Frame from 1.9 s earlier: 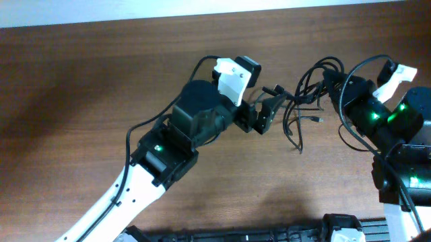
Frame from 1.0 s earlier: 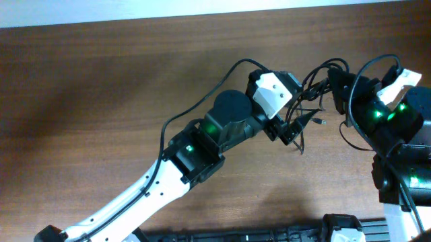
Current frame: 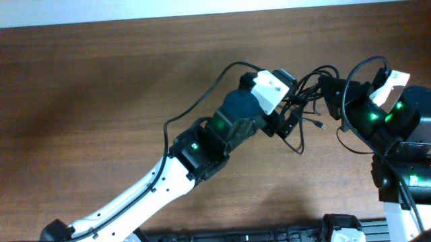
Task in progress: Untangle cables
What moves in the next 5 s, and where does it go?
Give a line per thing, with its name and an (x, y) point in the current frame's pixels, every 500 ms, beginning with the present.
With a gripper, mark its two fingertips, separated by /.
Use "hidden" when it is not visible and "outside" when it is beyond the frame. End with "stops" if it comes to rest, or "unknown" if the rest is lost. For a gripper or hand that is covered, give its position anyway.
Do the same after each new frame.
black cable 1: (310, 98) (299, 98) (288, 98) (280, 99) (280, 103) (281, 104) (277, 95) (262, 84) (270, 93) (280, 103) (275, 95)
black cable 2: (305, 106) (292, 109) (280, 111) (271, 115) (271, 121) (272, 123) (269, 115) (257, 105) (263, 111) (267, 128) (259, 126)
black cable 3: (302, 110) (286, 113) (270, 116) (258, 120) (256, 125) (258, 126) (256, 121) (246, 110) (251, 115) (254, 135) (246, 134)
robot's left gripper: (273, 75)/(307, 102) (248, 59)/(284, 80) (232, 45)/(270, 63) (231, 41)/(270, 58) (250, 65)/(276, 97) (266, 83)/(266, 83) (253, 73)/(253, 73) (224, 56)/(224, 56) (247, 81)/(247, 81) (254, 89)/(254, 89) (246, 84)/(246, 84)
robot's right gripper: (320, 80)/(320, 80) (315, 82)/(315, 82) (296, 96)/(296, 96) (289, 103)/(289, 103) (289, 97)/(289, 97) (288, 94)/(288, 94) (284, 96)/(289, 92) (281, 104)/(288, 97) (283, 100)/(289, 89) (284, 91)/(298, 91) (283, 98)/(299, 100)

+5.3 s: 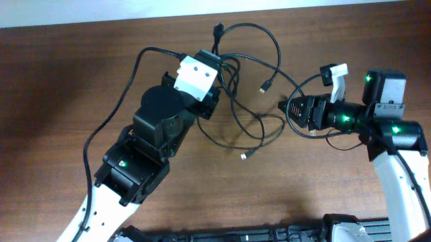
black cable 1: (257, 75) (266, 77) (276, 79) (276, 81) (270, 108) (266, 122) (270, 123) (265, 109) (258, 92) (250, 82) (225, 94)
black cable 2: (244, 105) (252, 105) (261, 105) (265, 107) (263, 130) (260, 144) (261, 147) (256, 134) (249, 119) (242, 110) (228, 117)
black cable 3: (234, 112) (242, 115) (249, 119) (257, 121) (254, 138) (249, 148) (249, 149) (245, 138) (240, 123) (235, 114) (221, 116)
robot's left gripper: (209, 61)/(209, 61) (218, 64)/(218, 64) (245, 67)/(245, 67) (256, 70)/(256, 70) (234, 56)/(268, 85) (235, 72)/(250, 96) (223, 87)/(249, 100) (248, 103)/(276, 118) (276, 108)/(276, 108) (237, 77)/(238, 77) (207, 63)/(207, 63)
robot's right gripper: (280, 104)/(294, 103) (282, 117)/(294, 92) (267, 117)/(276, 88) (269, 100)/(269, 100) (267, 106)/(267, 105) (265, 123)/(265, 123) (265, 116)/(265, 116) (268, 102)/(268, 102) (268, 102)/(268, 102) (260, 118)/(267, 99) (260, 115)/(276, 105)

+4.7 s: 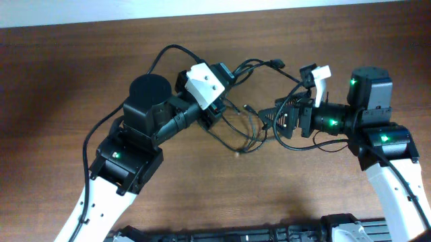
black cable 1: (246, 91) (211, 95) (246, 120) (265, 137) (267, 134) (268, 133) (275, 138) (286, 143) (288, 144) (288, 144) (285, 140)
black cable 2: (240, 118) (220, 116) (242, 133) (261, 163) (261, 163) (261, 162) (264, 168) (277, 170) stops
black cable 3: (233, 120) (213, 114) (237, 130) (252, 148) (250, 147) (244, 145) (232, 156) (234, 160) stops
robot's left gripper: (233, 76)/(233, 76) (189, 56)/(189, 56) (237, 109)/(237, 109) (257, 129)/(257, 129) (246, 97)/(254, 125) (209, 84)/(238, 116) (190, 80)/(227, 101) (182, 80)/(220, 97) (180, 85)/(217, 102) (147, 91)/(185, 112) (148, 91)/(186, 112)
robot's right gripper: (260, 114)/(275, 103) (261, 115)/(276, 104) (269, 118)/(286, 84) (270, 121)/(274, 107) (272, 112)/(272, 112) (273, 108)/(273, 107) (281, 103)/(291, 94) (273, 126)/(300, 121) (270, 116)/(295, 108) (268, 118)/(287, 105) (274, 112)/(276, 111)

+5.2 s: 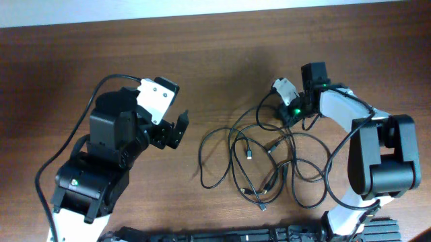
black cable 1: (283, 138) (267, 70) (321, 94) (374, 118) (428, 143) (419, 155) (411, 165) (411, 165) (411, 165) hidden hidden
black cable 2: (280, 169) (284, 153) (284, 153) (284, 153) (284, 153) (284, 153) (284, 153) (284, 153) (284, 153) (284, 153) (285, 143)
black cable 3: (234, 160) (242, 148) (243, 147) (244, 146) stops
robot's right gripper: (276, 115)/(276, 115) (281, 13)/(281, 13) outside outside outside outside outside (354, 79)/(383, 91) (301, 125)/(331, 132) (277, 153)/(304, 164) (285, 157)/(292, 161)

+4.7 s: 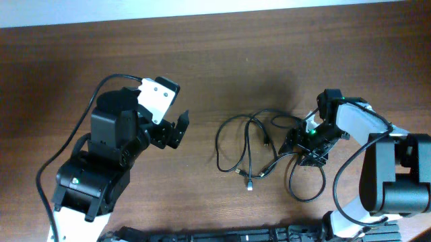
black cable 2: (284, 153) (286, 137) (288, 120) (308, 76) (315, 51) (385, 74) (399, 95) (400, 114) stops
black cable 3: (245, 145) (247, 144) (248, 143) (267, 123) (295, 89) (295, 89) (295, 89) (295, 89) (295, 89) (294, 89) (289, 87)
robot's right gripper: (279, 153)/(299, 164) (286, 158)/(287, 158) (291, 156)/(291, 156) (323, 51)/(324, 51) (348, 17)/(348, 17) (423, 7)/(423, 7) outside (398, 80)/(425, 103) (313, 67)/(336, 80) (275, 83)/(303, 93) (277, 100)/(277, 100)

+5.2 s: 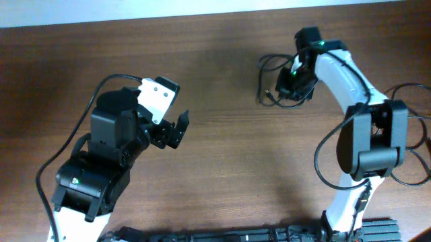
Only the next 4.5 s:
black cable 3: (286, 86) (386, 56) (404, 55) (401, 55) (400, 54) (400, 54) (400, 54) hidden (400, 54) (400, 54)
robot's right gripper: (281, 95)/(281, 95) (395, 28)/(395, 28) (414, 29)/(414, 29) (371, 46)/(391, 69) (383, 36)/(415, 59) (320, 64)/(357, 77) (320, 64)/(357, 77) (315, 53)/(356, 60) (297, 77)/(335, 79) (287, 119)/(318, 117)

